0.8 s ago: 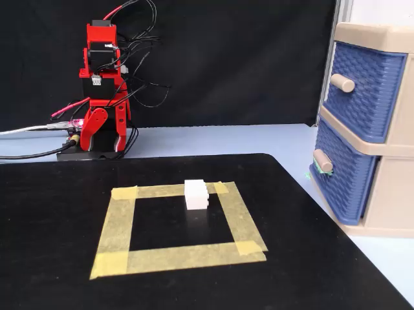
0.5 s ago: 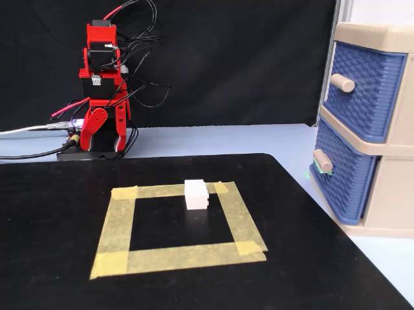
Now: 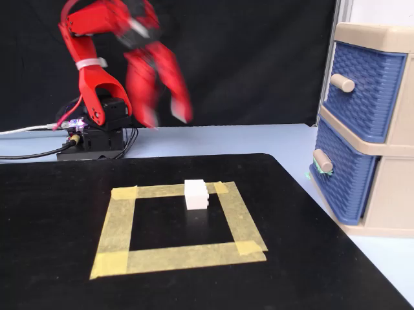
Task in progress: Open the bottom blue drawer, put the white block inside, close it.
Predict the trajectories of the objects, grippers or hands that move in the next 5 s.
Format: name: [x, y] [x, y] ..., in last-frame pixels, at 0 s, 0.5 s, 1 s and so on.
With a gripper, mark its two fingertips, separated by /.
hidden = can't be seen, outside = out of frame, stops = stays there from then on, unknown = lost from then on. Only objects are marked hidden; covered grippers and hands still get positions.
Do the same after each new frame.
white block: [196, 194] [196, 194] [196, 194] [196, 194] [196, 194] [196, 194] [196, 194] [195, 195] [198, 128] [281, 112] hidden
blue drawer with green-marked handle: [375, 169] [375, 169] [375, 169] [374, 169] [330, 167] [319, 167] stops
red robot gripper: [154, 127]/[187, 121] [264, 166]/[274, 136] [291, 171]/[298, 145] [317, 176]/[323, 154] [273, 176]/[280, 156] [200, 148]/[227, 136] [178, 164]/[214, 159] [177, 195]/[213, 193] [178, 142]/[215, 137] [266, 125]/[298, 110] [275, 107]/[309, 90]

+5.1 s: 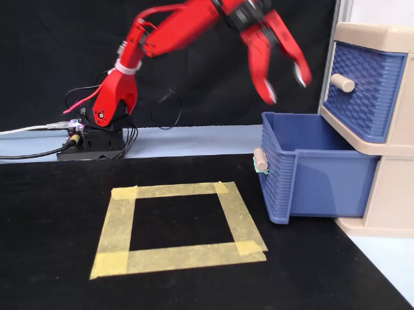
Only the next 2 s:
blue drawer with green-marked handle: [319, 167] [319, 167] [359, 168] [375, 169] [375, 169]
red robot gripper: [272, 103]/[306, 85] [212, 160]/[247, 160] [254, 135]/[292, 129] [158, 128]/[195, 125] [86, 144]/[120, 144]

